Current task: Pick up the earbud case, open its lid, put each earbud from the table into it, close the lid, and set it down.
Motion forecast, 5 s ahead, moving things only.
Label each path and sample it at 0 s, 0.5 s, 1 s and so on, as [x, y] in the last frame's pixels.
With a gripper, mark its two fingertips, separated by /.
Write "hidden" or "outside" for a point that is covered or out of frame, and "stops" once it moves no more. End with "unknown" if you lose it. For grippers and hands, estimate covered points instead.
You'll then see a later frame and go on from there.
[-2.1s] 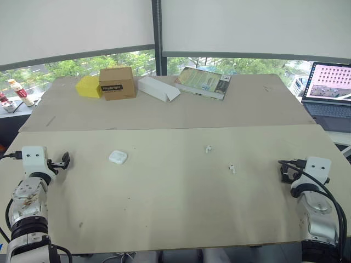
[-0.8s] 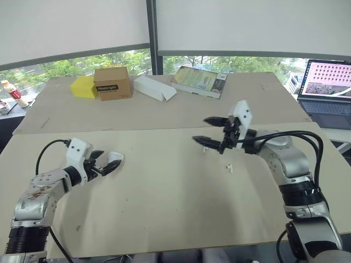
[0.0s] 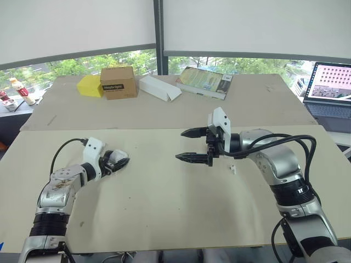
white earbud case: [117, 157] [133, 128] [168, 118] [168, 121] [173, 124] [179, 128] [184, 132] [179, 133] [178, 133] stops
left gripper: [129, 159]/[114, 151] [141, 135]/[129, 119] [172, 132]/[172, 107] [171, 135]/[172, 110] [172, 137]/[172, 114] [173, 139]/[173, 118] [174, 140]/[173, 122] [177, 140]/[176, 125] [177, 137]/[175, 128] [177, 137]/[175, 128] [176, 140]/[173, 133]
right gripper: [175, 156]/[180, 134] [175, 135]/[185, 121] [163, 128]/[175, 118] [162, 130]/[174, 123] [167, 133]/[178, 125] [175, 136]/[183, 126] [182, 138]/[189, 128] [179, 139]/[185, 129] [177, 141]/[183, 128] [177, 144]/[183, 122] [179, 132]/[192, 112]

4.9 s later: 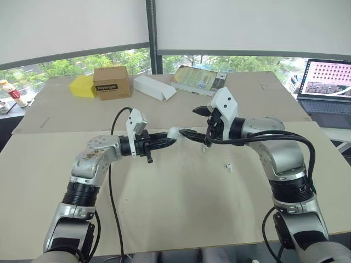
white earbud case: [176, 133] [177, 133] [176, 132] [169, 119] [160, 111] [160, 110] [159, 110] [154, 114] [154, 117] stops
white earbud: [208, 149] [208, 149] [208, 149] [208, 149] [208, 149] [208, 149] hidden [254, 162] [286, 190] [290, 192] [275, 180]
left gripper: [176, 140]/[173, 134] [178, 138]/[174, 132] [177, 140]/[173, 134] [171, 127]/[165, 122] [162, 118]/[156, 115] [163, 118]/[156, 114] [162, 117]/[156, 114] [157, 121]/[151, 117] [157, 125]/[150, 121] stops
right gripper: [179, 131]/[192, 111] [179, 138]/[192, 117] [182, 123]/[196, 106] [193, 128]/[210, 115] [205, 149]/[221, 140] [202, 150]/[212, 143] [212, 151]/[217, 147] [252, 164]/[255, 157] [283, 195]/[283, 184] [287, 198]/[287, 186] [274, 184]/[276, 177]

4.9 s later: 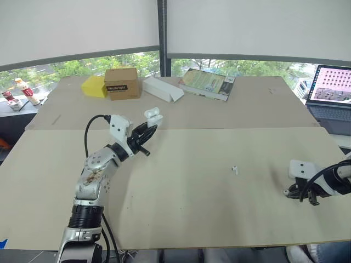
white earbud case: [154, 118] [162, 114] [170, 110] [176, 106] [176, 107] [177, 109] [176, 108] [156, 105] [129, 103] [130, 106] [131, 107]
white earbud: [287, 192] [226, 131] [184, 96] [174, 100] [172, 102] hidden [164, 152] [166, 151] [167, 152] [167, 152] hidden
left gripper: [157, 125]/[150, 122] [165, 123]/[158, 119] [174, 118]/[167, 114] [179, 115]/[172, 110] [180, 116]/[172, 112] [180, 119]/[173, 113] [179, 117]/[172, 113] [161, 113]/[152, 109] [134, 111]/[125, 108] [135, 113]/[126, 111] [137, 115]/[128, 112]
right gripper: [286, 196]/[288, 189] [224, 135]/[228, 129] [180, 99]/[186, 96] [171, 101]/[176, 99] [169, 104]/[175, 102] [167, 107]/[178, 104] [171, 99]/[184, 97] [178, 103]/[193, 100] [168, 147]/[185, 136] [174, 141]/[179, 139] [163, 147]/[169, 144]

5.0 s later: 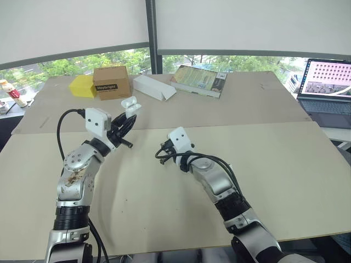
white earbud case: [131, 107] [133, 107] [133, 107] [133, 107] [133, 107] [133, 108] [135, 110] [137, 111] stops
white earbud: hidden hidden [171, 153] [169, 153] hidden hidden hidden hidden [296, 190] hidden hidden
left gripper: [137, 115]/[128, 112] [138, 116]/[129, 112] [138, 116]/[129, 112] [138, 116]/[129, 112] [138, 116]/[129, 112] [138, 117]/[129, 113] [140, 118]/[131, 115] [142, 119]/[133, 116] [143, 120]/[135, 117] stops
right gripper: [163, 147]/[169, 144] [166, 151]/[171, 147] [171, 153]/[177, 149] [172, 141]/[183, 134] [160, 159]/[174, 147] [164, 155]/[169, 151] [209, 169]/[213, 162] [255, 184]/[257, 173] [291, 196]/[293, 183] [291, 195]/[294, 187] [291, 194]/[295, 190]

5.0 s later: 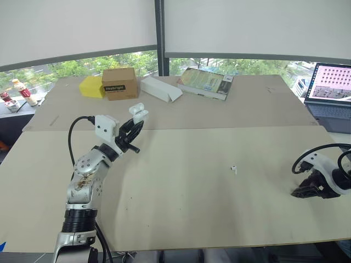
white earbud case: [139, 113] [139, 113] [139, 113] [139, 115] [157, 107] [174, 99] [163, 104] [152, 107] [147, 112] [145, 115] [145, 115]
white earbud: hidden hidden hidden hidden hidden hidden hidden [287, 179] [288, 185] [290, 189] [291, 191]
left gripper: [144, 121]/[135, 118] [144, 121]/[135, 118] [144, 121]/[135, 118] [144, 123]/[135, 119] [162, 114]/[153, 111] [179, 105]/[171, 102] [166, 113]/[158, 109] [155, 116]/[148, 112] [151, 120]/[143, 117] [149, 122]/[141, 119] [149, 123]/[141, 120]
right gripper: [291, 194]/[295, 190] [295, 198]/[301, 191] [295, 197]/[299, 193] [263, 178]/[268, 174] [217, 129]/[222, 126] [170, 80]/[175, 79] [184, 95]/[190, 93] [265, 165]/[267, 159] [285, 188]/[286, 182] [288, 195]/[286, 183] [290, 198]/[287, 180]

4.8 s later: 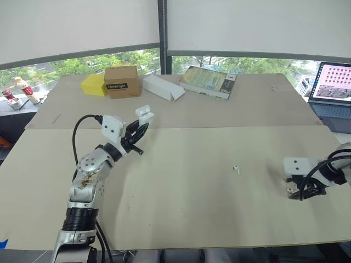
white earbud case: [145, 115] [146, 116] [146, 116] [146, 118] [148, 120] [148, 120] [148, 120] [148, 121] [157, 114] [165, 108] [171, 105]
white earbud: [291, 191] [291, 191] [289, 189] [287, 188] [284, 188] [284, 188] [284, 188] [284, 188] [240, 153] [197, 118] [171, 96]
left gripper: [149, 123]/[140, 119] [150, 124]/[141, 120] [150, 124]/[141, 121] [151, 125]/[142, 122] [151, 127]/[143, 124] [151, 127]/[143, 124] [152, 127]/[143, 124] [152, 128]/[144, 124] [160, 122]/[152, 119] [169, 116]/[161, 113] [175, 113]/[166, 109]
right gripper: [289, 198]/[286, 180] [290, 197]/[288, 180] [290, 196]/[288, 180] [288, 194]/[286, 181] [285, 192]/[284, 183] [283, 192]/[282, 184] [282, 192]/[281, 184] [282, 191]/[281, 186] [239, 153]/[240, 149] [196, 115]/[199, 113] [167, 96]/[173, 94]

